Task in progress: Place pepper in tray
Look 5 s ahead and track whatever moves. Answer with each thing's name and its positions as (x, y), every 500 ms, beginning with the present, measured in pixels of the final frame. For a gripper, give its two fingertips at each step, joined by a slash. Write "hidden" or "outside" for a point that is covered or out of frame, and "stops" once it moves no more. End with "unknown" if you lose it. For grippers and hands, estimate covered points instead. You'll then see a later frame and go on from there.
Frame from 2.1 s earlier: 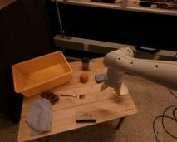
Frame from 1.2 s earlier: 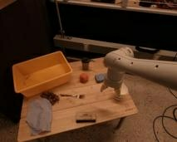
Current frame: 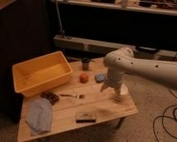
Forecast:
robot's right gripper: (101, 89)/(118, 94) (99, 80)/(116, 84) (100, 63)/(114, 64) (100, 62)/(113, 61) (98, 68)/(107, 62) (97, 67)/(105, 60) (94, 64)/(99, 53) (95, 64)/(98, 53) (95, 69)/(97, 57) (93, 68)/(95, 56) (92, 69)/(95, 57)

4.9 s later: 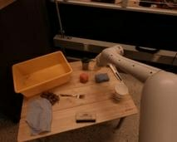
robot's right gripper: (93, 69)/(95, 57) (92, 69)/(94, 57) (90, 67)/(92, 58) (90, 63)/(90, 62) (92, 63)/(92, 62) (95, 58)/(95, 57) (97, 54)/(98, 49) (93, 63)/(96, 49) (92, 65)/(95, 50) (90, 65)/(93, 51) (88, 67)/(92, 54)

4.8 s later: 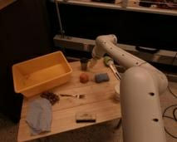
green chili pepper: (86, 62) (85, 62) (85, 62) (85, 62) (85, 62) (84, 63) (83, 63) (84, 59) (85, 51) (85, 47) (79, 47)
robot's right gripper: (89, 66)/(92, 53) (89, 68)/(94, 55) (89, 68)/(95, 55) (88, 67)/(93, 55) (86, 67)/(91, 56) (86, 65)/(88, 61) (87, 64)/(87, 64) (89, 59)/(89, 58) (91, 46)/(91, 45) (91, 41)/(91, 40) (82, 40)/(82, 39)

